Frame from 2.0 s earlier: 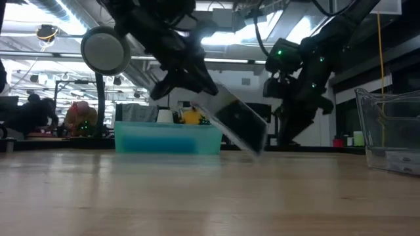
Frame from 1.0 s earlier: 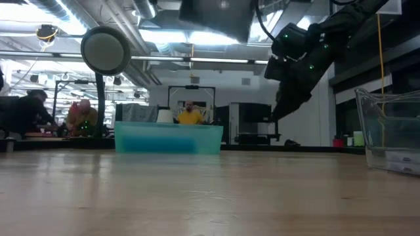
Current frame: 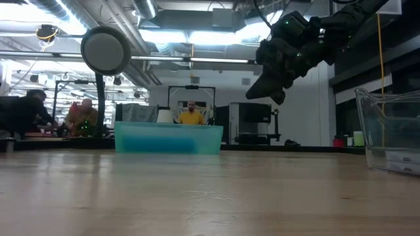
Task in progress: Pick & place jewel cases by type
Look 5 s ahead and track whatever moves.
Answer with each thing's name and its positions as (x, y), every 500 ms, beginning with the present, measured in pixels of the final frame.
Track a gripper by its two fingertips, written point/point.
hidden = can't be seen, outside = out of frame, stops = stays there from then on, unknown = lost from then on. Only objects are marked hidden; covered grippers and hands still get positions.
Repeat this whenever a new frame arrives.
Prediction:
robot's right gripper: (247, 95)/(247, 96) (247, 96)/(247, 97) (247, 97)/(247, 98) (247, 97)/(247, 97) (246, 96)/(247, 97) (246, 87)/(245, 87) (285, 13)/(285, 13) outside outside outside outside

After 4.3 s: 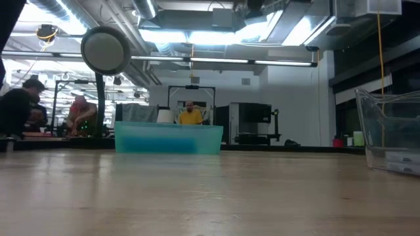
clear jewel case with black insert: hidden hidden hidden (402, 2) hidden hidden hidden hidden hidden hidden (407, 121)

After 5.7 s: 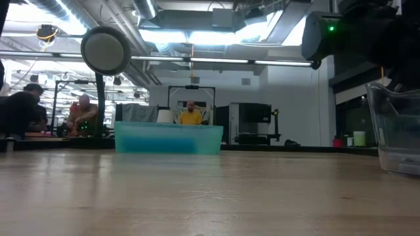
clear jewel case with black insert: (410, 146) (404, 151) stops
robot's left gripper: outside outside outside outside outside (150, 19)/(150, 19) (128, 64)/(128, 63) (120, 50)/(120, 50) (118, 64)/(118, 64) (110, 63)/(110, 63) (114, 71)/(113, 70)
robot's right gripper: outside outside (413, 40)/(383, 59) outside outside outside outside outside outside outside outside

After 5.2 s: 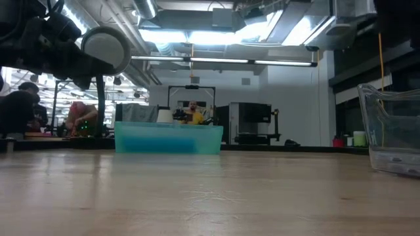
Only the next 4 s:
robot's right gripper: outside (333, 59)/(332, 59) (331, 64)/(331, 64) (327, 74)/(326, 74) stops

